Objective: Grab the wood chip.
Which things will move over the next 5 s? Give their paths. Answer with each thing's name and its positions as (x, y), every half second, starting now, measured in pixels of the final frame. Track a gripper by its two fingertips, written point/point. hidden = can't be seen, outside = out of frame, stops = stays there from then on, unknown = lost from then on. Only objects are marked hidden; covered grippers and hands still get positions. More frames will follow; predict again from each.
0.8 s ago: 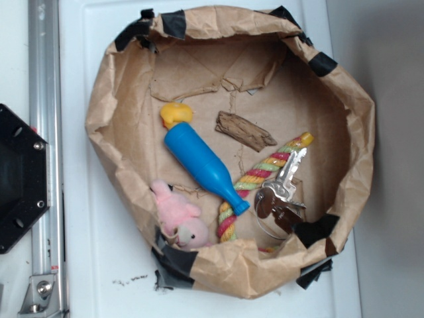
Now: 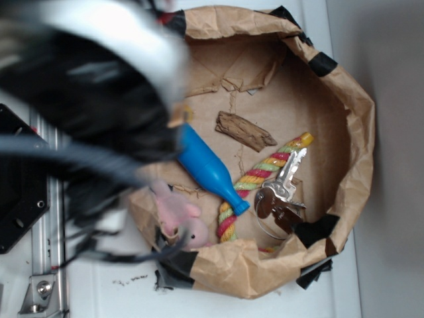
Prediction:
brown wood chip: (244, 131) (244, 131) (244, 131) (244, 131) (244, 131) (244, 131) hidden hidden hidden (242, 106) hidden
blue plastic bottle: (203, 164) (203, 164) (203, 164) (202, 165) (201, 166) (200, 168) (198, 171) stops
black robot gripper: (129, 119)/(171, 133) (149, 118)/(199, 128) (211, 97)/(260, 117) (223, 95)/(268, 115) (236, 94)/(277, 114) (246, 95)/(283, 115) (241, 109)/(279, 127) (237, 122)/(275, 138) (248, 122)/(280, 134) (248, 111)/(273, 119) (250, 90)/(274, 99)

